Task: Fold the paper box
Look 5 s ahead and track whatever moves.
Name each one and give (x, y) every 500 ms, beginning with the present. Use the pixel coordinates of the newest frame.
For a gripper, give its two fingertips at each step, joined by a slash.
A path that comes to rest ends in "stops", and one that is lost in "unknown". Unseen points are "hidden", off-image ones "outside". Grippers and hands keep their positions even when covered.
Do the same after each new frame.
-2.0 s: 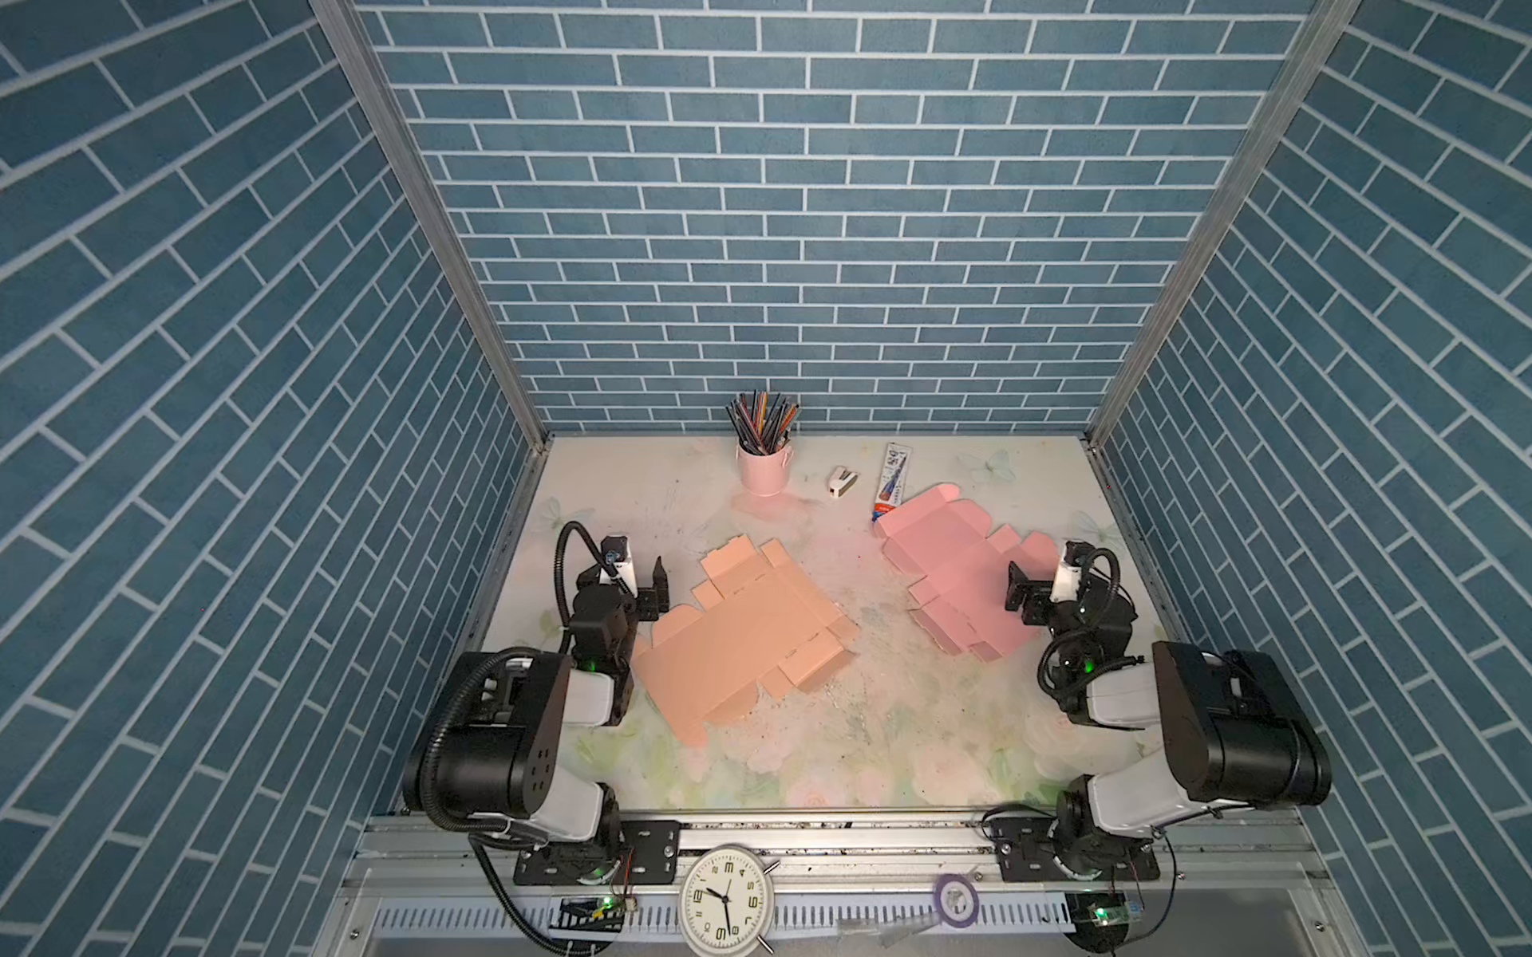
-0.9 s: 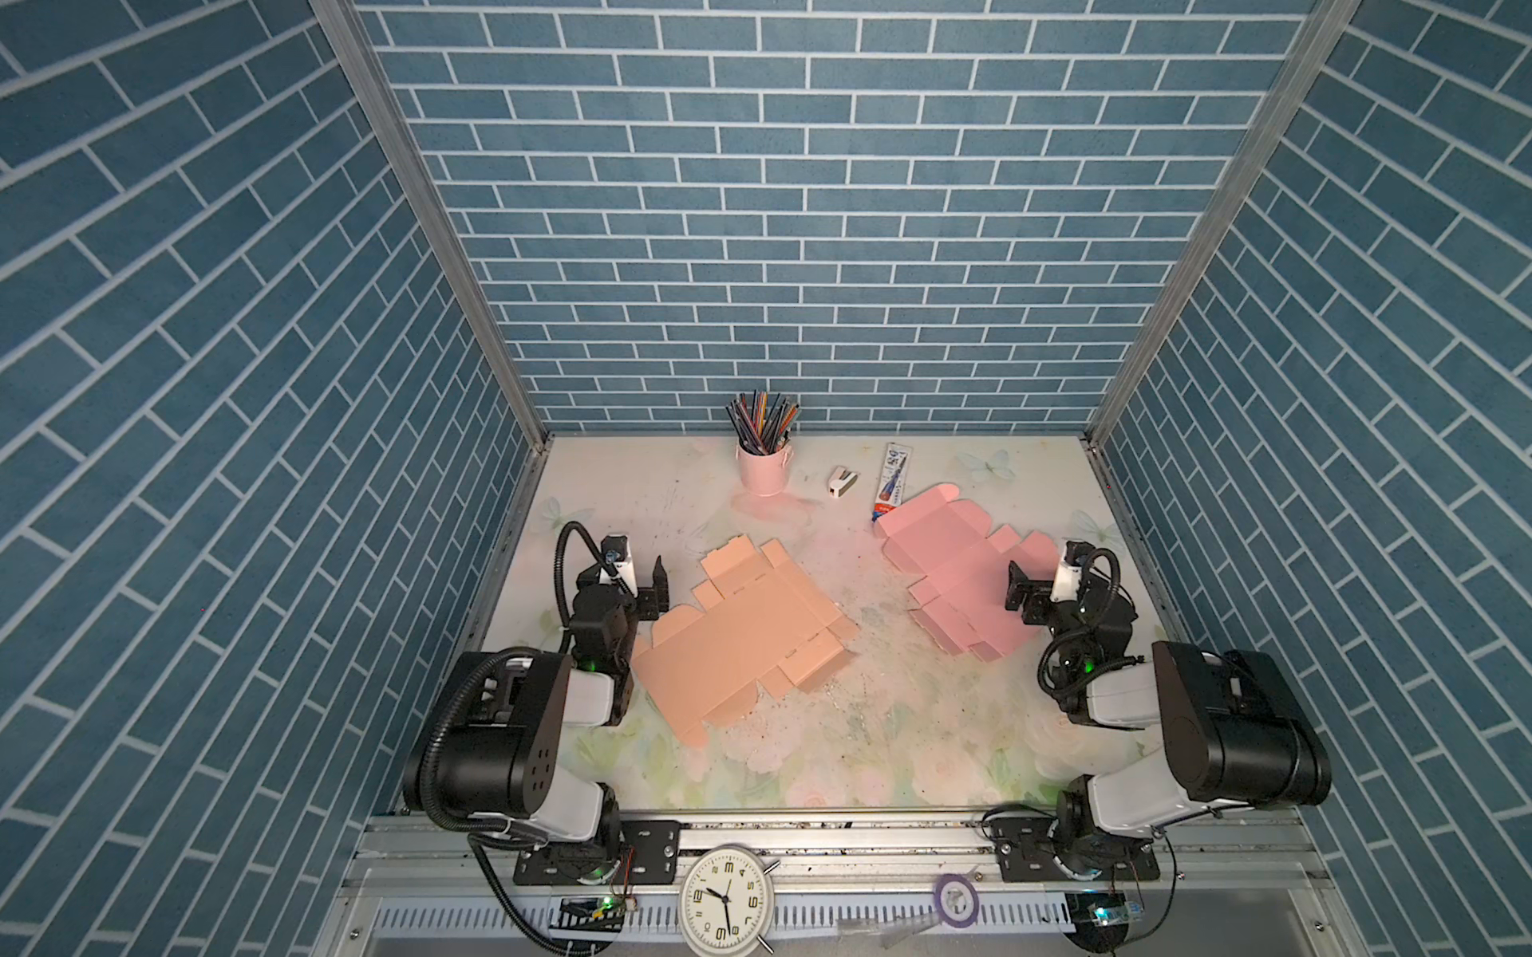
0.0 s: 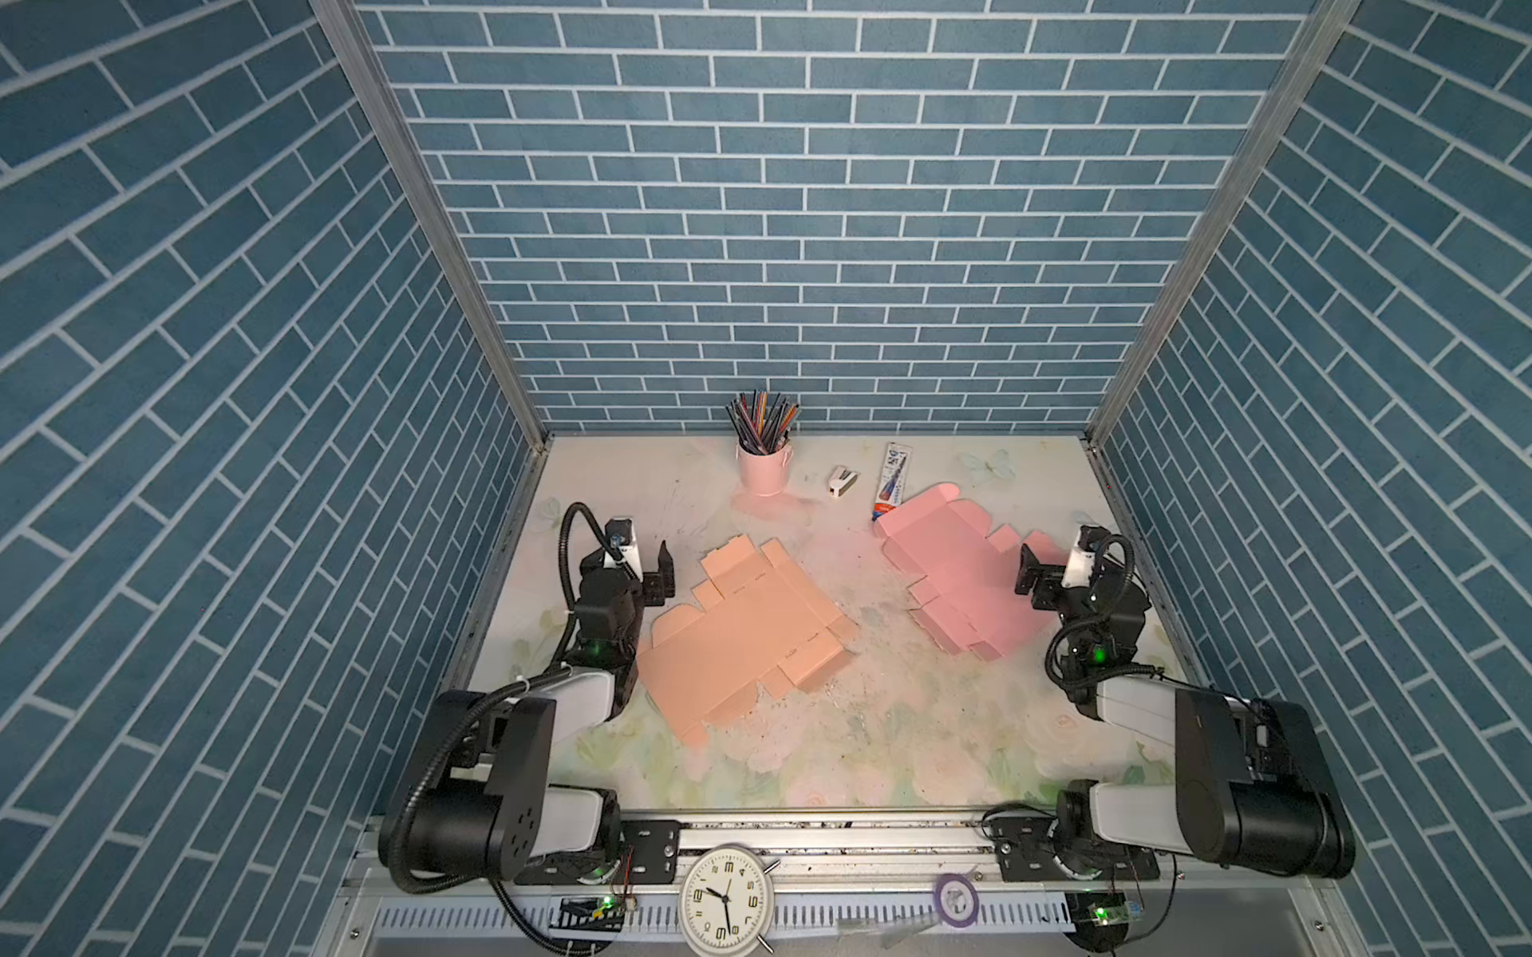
robot's left gripper: (612, 544)/(663, 545) (684, 526)/(734, 527) (726, 609)/(767, 602) (707, 635)/(746, 624) (712, 646)/(750, 635) (714, 646)/(752, 634) (718, 633)/(755, 623) (716, 631)/(755, 625) (769, 645)/(807, 661) (798, 710)/(827, 737) (794, 693)/(812, 710)
robot's right gripper: (1025, 547)/(1086, 552) (972, 529)/(1024, 533) (852, 562)/(893, 553) (814, 587)/(845, 580) (810, 600)/(838, 595) (814, 597)/(842, 594) (824, 629)/(845, 628) (834, 628)/(855, 630) (840, 605)/(861, 609) (863, 627)/(884, 630) (876, 627)/(898, 629)

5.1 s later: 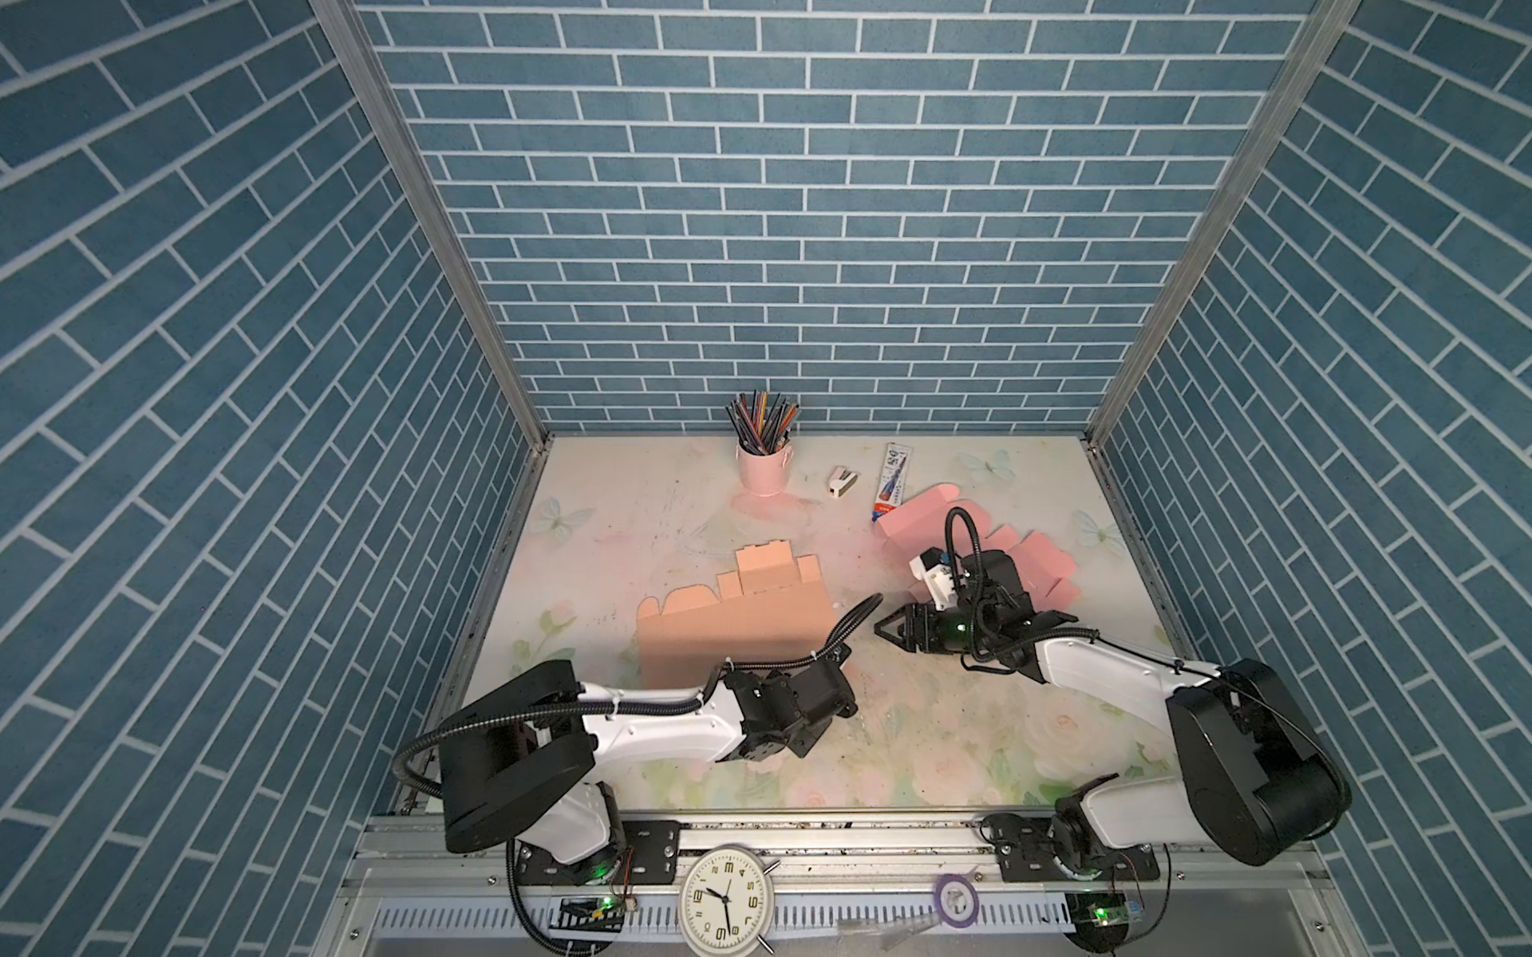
orange paper box: (749, 634) (732, 679) (752, 672) (759, 672) (759, 672) (759, 672) (759, 672) (759, 672) (769, 669) (785, 664) (798, 662)
robot's left gripper: (796, 695)/(810, 709) (813, 703)/(814, 704) (820, 696)/(821, 696) (824, 699)/(825, 700) (827, 703)/(827, 703) (828, 704)/(829, 705) (827, 708)/(827, 708) (827, 709)/(828, 709) (826, 710)/(827, 711) (799, 683)/(816, 698) (776, 669)/(789, 673)
robot's right gripper: (876, 628)/(898, 631) (875, 628)/(896, 631) (855, 607)/(872, 613) (828, 611)/(840, 618) (823, 611)/(829, 614) (820, 613)/(831, 618) (820, 613)/(826, 616) (819, 617)/(826, 621) (821, 622)/(823, 623) (834, 605)/(835, 606) (860, 609)/(863, 609)

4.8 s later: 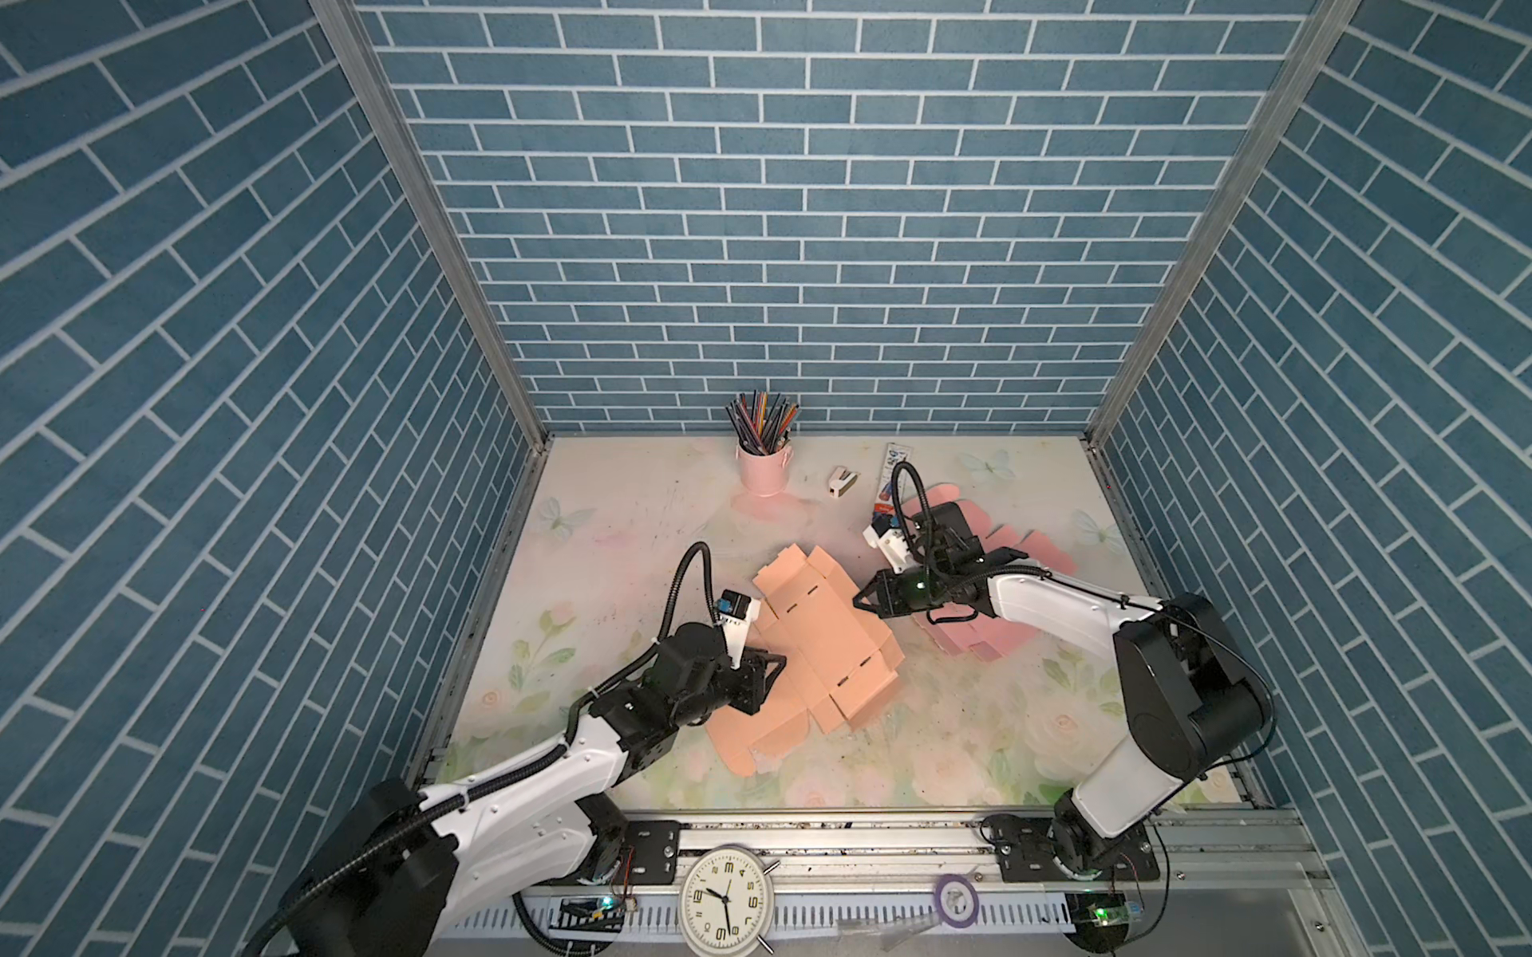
robot's left gripper: (769, 655)/(785, 662) (778, 677)/(788, 680) (777, 676)/(785, 678) (777, 620)/(777, 620) (796, 562)/(797, 562) (806, 561)/(806, 561) (820, 599)/(820, 600) (784, 600)/(785, 600) (747, 597)/(747, 597) (757, 628)/(757, 628) (777, 643)/(777, 643)

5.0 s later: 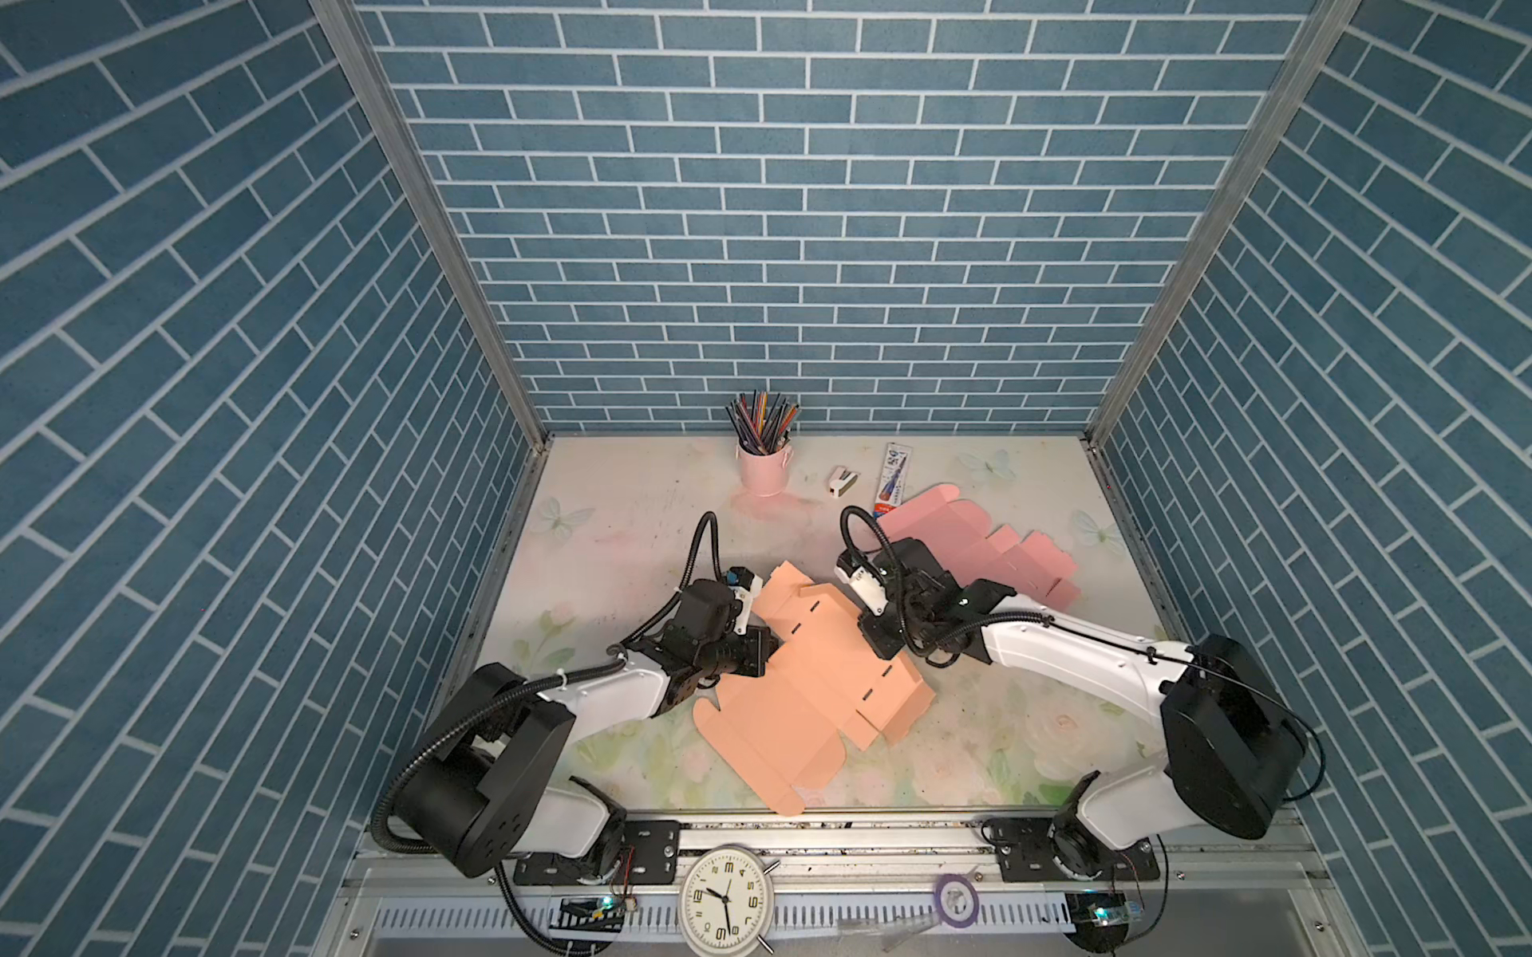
robot's left gripper: (777, 643)/(777, 643) (752, 619)/(752, 619) (737, 570)/(737, 570) (760, 585)/(760, 585) (760, 606)/(761, 606) (755, 620)/(755, 620) (763, 626)/(763, 626) (728, 608)/(728, 608) (742, 597)/(742, 597) (761, 620)/(761, 620) (771, 634)/(771, 634)

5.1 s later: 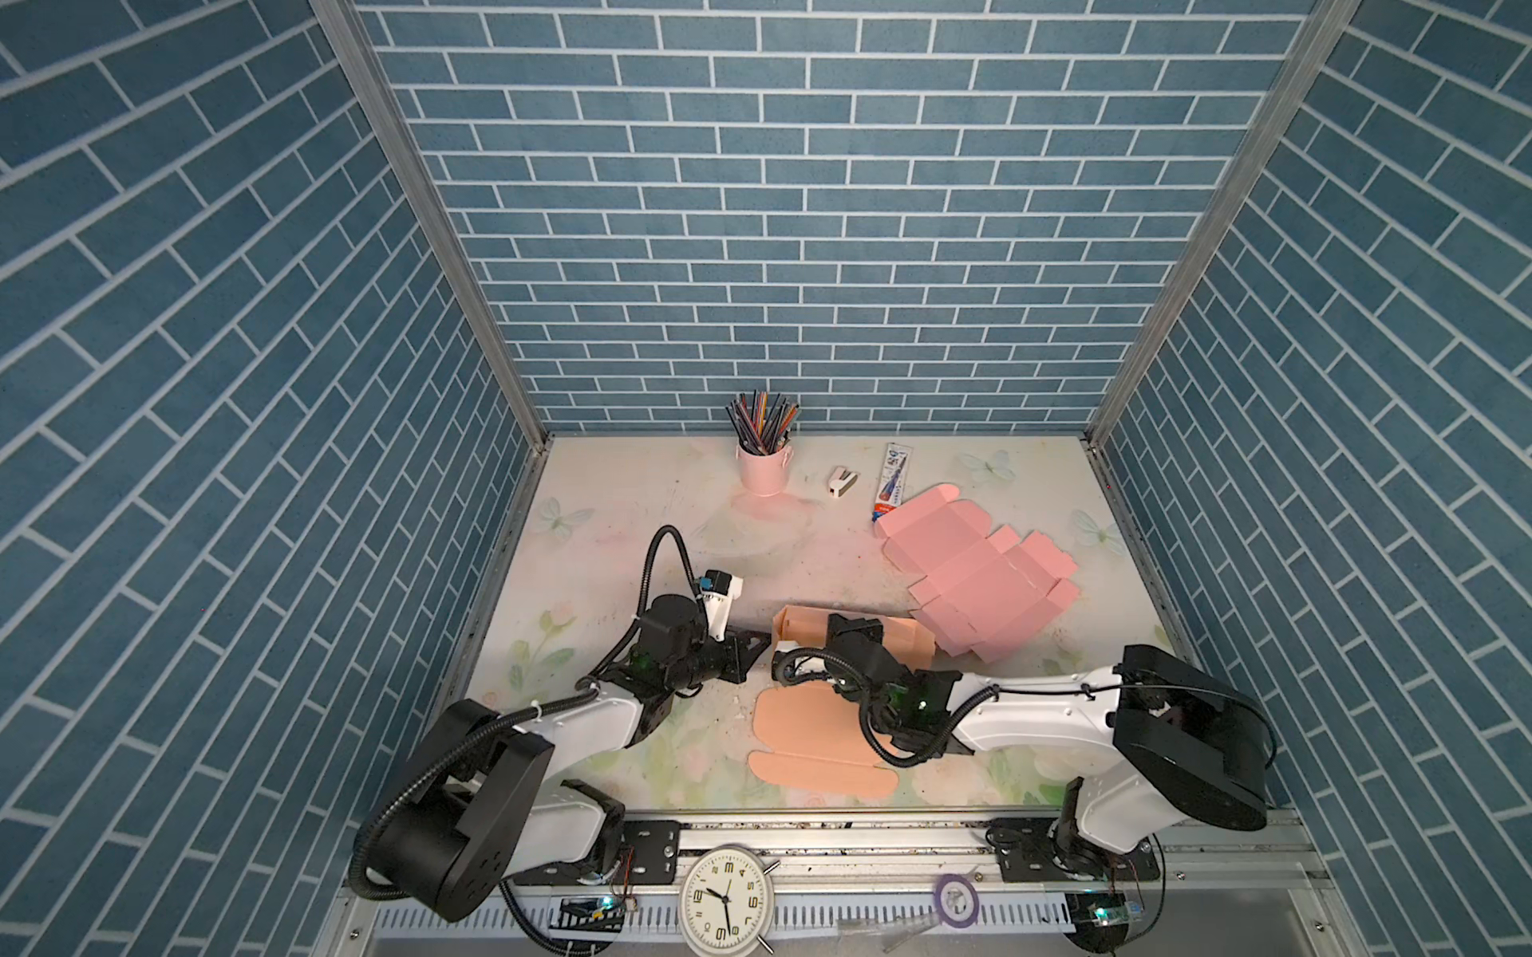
robot's left gripper: (771, 638)/(771, 638) (768, 654)/(770, 654) (772, 659)/(777, 661) (774, 658)/(784, 663) (772, 658)/(785, 665) (773, 658)/(788, 667) (788, 667)/(803, 678) (791, 668)/(802, 676) (790, 670)/(800, 677) (787, 669)/(797, 677) (778, 667)/(785, 673)

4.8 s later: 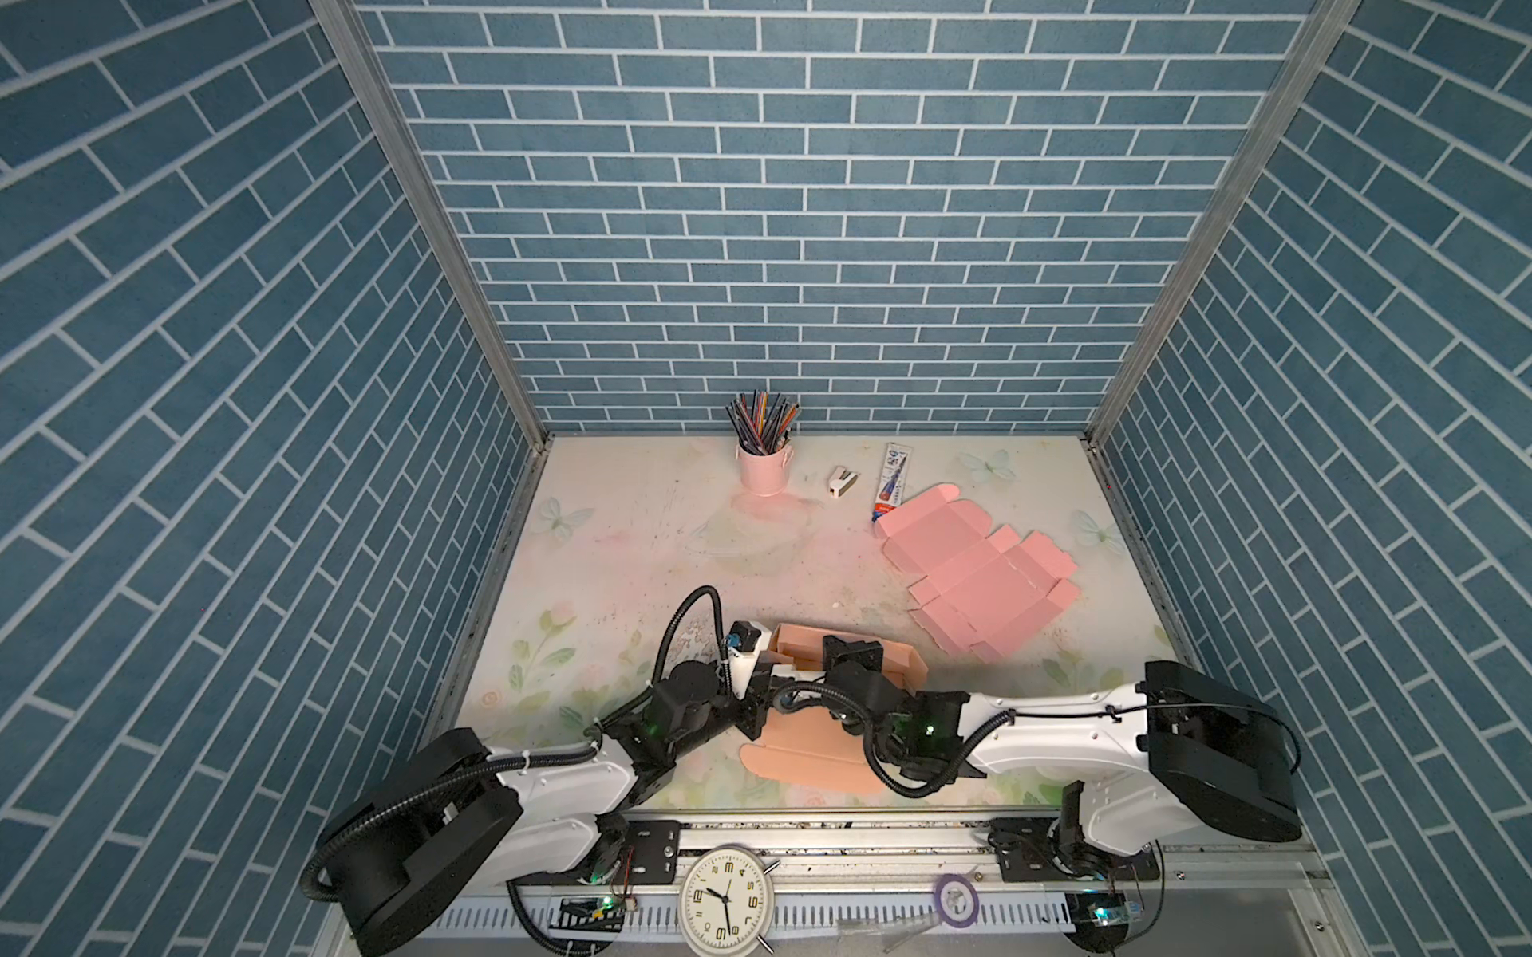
robot's left gripper: (780, 667)/(788, 673) (767, 667)/(775, 673) (740, 651)/(745, 653) (765, 665)/(770, 668) (770, 675)/(783, 683) (762, 663)/(778, 673) (764, 652)/(783, 665) (781, 653)/(798, 667) (784, 649)/(795, 657) (785, 643)/(788, 645) (774, 643)/(778, 645)
robot's right gripper: (828, 641)/(828, 639) (829, 640)/(829, 638) (835, 637)/(835, 636) (837, 636)/(837, 634) (835, 640)/(835, 638) (835, 644)/(835, 642) (837, 643)/(837, 641) (837, 643)/(837, 642) (834, 644)/(834, 643) (819, 662)/(821, 649) (822, 612)/(841, 589)

